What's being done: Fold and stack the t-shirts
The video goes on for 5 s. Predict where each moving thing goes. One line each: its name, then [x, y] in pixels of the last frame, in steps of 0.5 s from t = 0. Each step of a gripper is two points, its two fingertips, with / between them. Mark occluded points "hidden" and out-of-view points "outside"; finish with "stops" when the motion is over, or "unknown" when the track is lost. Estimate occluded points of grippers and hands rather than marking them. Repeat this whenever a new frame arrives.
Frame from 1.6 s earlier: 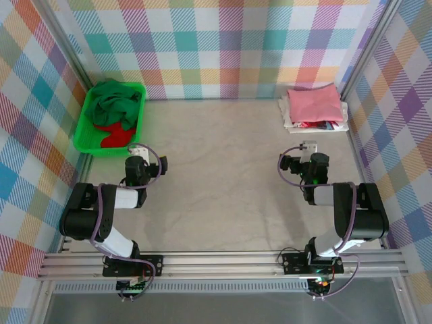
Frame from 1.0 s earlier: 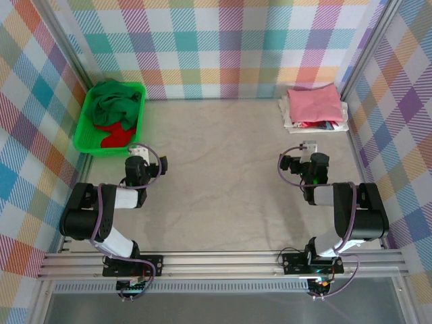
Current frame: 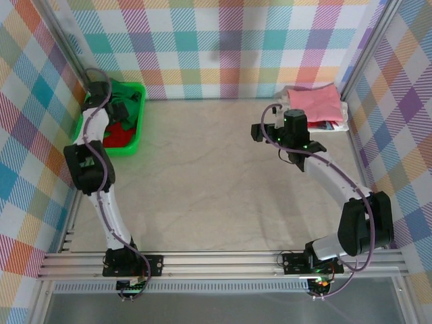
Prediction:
green t-shirt: [115, 104] [118, 92] [126, 79] [171, 94] [203, 126] [206, 137] [206, 136] [207, 135] [205, 142] [204, 150] [214, 142]
robot's left gripper: [100, 120]/[121, 113] [117, 109]/[117, 109] [111, 55]/[112, 55] [161, 51]/[162, 51] [195, 78]/[212, 80] [174, 144]/[190, 145] [183, 166]/[193, 166] [182, 167]/[182, 167] [138, 143]/[138, 143] [104, 118]/[104, 118] [129, 117]/[129, 117]
robot's right gripper: [255, 127]/[276, 125] [258, 131]/[280, 130] [255, 131]/[276, 130] [260, 124]/[283, 124] [264, 126]/[288, 126] [240, 144]/[253, 143] [231, 148]/[242, 149] [230, 154]/[230, 154] [256, 124]/[256, 124] [291, 117]/[291, 117] [296, 104]/[296, 104]

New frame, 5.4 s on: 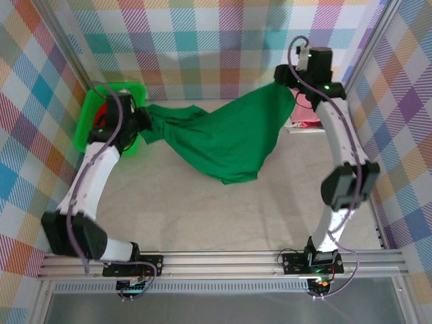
green t-shirt: [224, 132] [218, 154] [217, 157] [217, 157] [219, 155] [219, 157] [217, 157] [216, 157] [214, 158] [205, 164] [201, 166]
robot's left gripper: [139, 118]/[144, 116] [146, 169]/[160, 163] [152, 162]/[166, 157] [152, 154]/[158, 151] [154, 162]/[154, 161] [148, 160]/[148, 159] [147, 171]/[148, 171] [147, 169]/[147, 169] [140, 167]/[141, 167] [111, 137]/[112, 137] [118, 85]/[119, 85]
robot's right gripper: [278, 71]/[292, 73] [252, 143]/[266, 144] [226, 189]/[237, 188] [236, 198]/[241, 197] [260, 178]/[260, 178] [270, 147]/[273, 147] [252, 194]/[259, 196] [241, 189]/[249, 193] [250, 178]/[250, 179] [282, 156]/[282, 156] [284, 99]/[284, 99]

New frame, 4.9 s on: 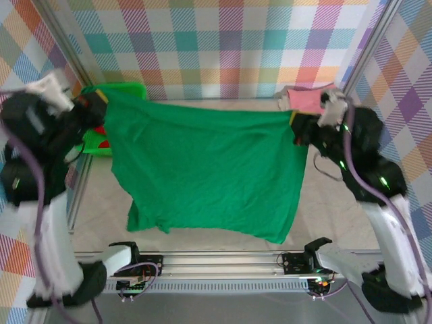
green t-shirt: [203, 166] [196, 166] [201, 153] [203, 159] [208, 172] [212, 184] [212, 184] [212, 183] [210, 179] stops
robot's left gripper: [101, 94]/[102, 94] [144, 113]/[156, 106] [171, 143]/[182, 140] [177, 162]/[187, 159] [182, 186]/[193, 183] [163, 149]/[175, 145] [161, 152]/[168, 149] [164, 138]/[164, 138] [163, 106]/[164, 106] [153, 108]/[164, 103] [169, 147]/[180, 142]
robot's right gripper: [294, 113]/[294, 113] [261, 105]/[272, 109] [247, 137]/[253, 139] [256, 163]/[258, 164] [272, 182]/[274, 183] [255, 135]/[256, 136] [253, 139]/[255, 140] [252, 139]/[255, 140] [252, 140]/[255, 141] [252, 134]/[258, 136] [249, 117]/[258, 118]

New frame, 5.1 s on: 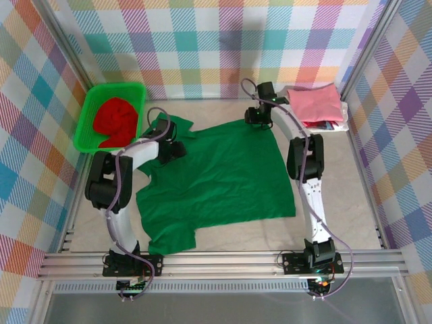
green t-shirt: [209, 180] [209, 180] [210, 179] [211, 178] [212, 176] [213, 172] [214, 164] [215, 159] stops
robot's left gripper: [169, 157]/[181, 152] [172, 153]/[184, 148] [172, 153]/[184, 149] [169, 148]/[181, 144] [168, 129]/[178, 125] [179, 122]/[188, 118] [186, 109]/[195, 103] [172, 108]/[184, 100] [145, 203]/[159, 194] [153, 230]/[164, 224] [158, 237]/[166, 232]
robot's right gripper: [248, 119]/[257, 119] [250, 122]/[258, 121] [260, 118]/[260, 118] [268, 94]/[276, 93] [259, 115]/[259, 115] [261, 129]/[261, 129] [261, 115]/[261, 115] [260, 111]/[266, 115] [257, 172]/[267, 172] [255, 163]/[266, 163] [254, 164]/[265, 164]

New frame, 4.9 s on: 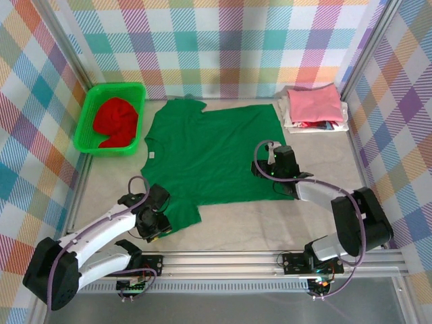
robot's left gripper: [157, 236]/[167, 231] [162, 232]/[162, 232] [157, 219]/[157, 219] [157, 218]/[157, 218] [158, 215]/[158, 215] [158, 215]/[158, 215] [155, 212]/[155, 212] [150, 210]/[150, 210] stops
robot's right gripper: [254, 164]/[265, 163] [256, 164]/[267, 164] [295, 179]/[306, 186] [288, 192]/[295, 199] [291, 195]/[294, 199] [285, 194]/[289, 197] [288, 194]/[288, 194] [288, 197]/[293, 201] [286, 194]/[292, 200] [287, 195]/[292, 199] [290, 188]/[290, 188]

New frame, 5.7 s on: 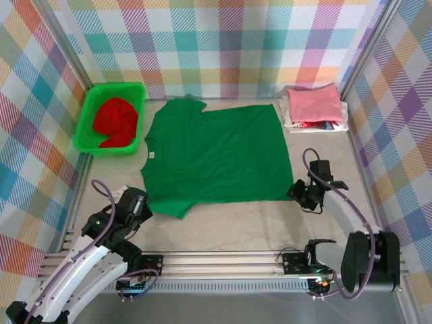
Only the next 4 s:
green t-shirt: [213, 157] [213, 157] [213, 158] [214, 160] [214, 158] [215, 151] [215, 147] stops
robot's left gripper: [142, 209]/[142, 209] [139, 207]/[139, 207] [138, 207]/[138, 207] [133, 205]/[133, 205] [138, 177]/[138, 177] [147, 154]/[147, 154] [148, 143]/[149, 143] [154, 107]/[167, 106] [163, 157]/[175, 156]
robot's right gripper: [290, 194]/[295, 198] [283, 193]/[290, 199] [285, 193]/[287, 195] [289, 195]/[289, 196] [287, 188]/[287, 188] [284, 170]/[284, 170] [283, 163]/[284, 164] [283, 134]/[289, 138] [272, 159]/[280, 162]

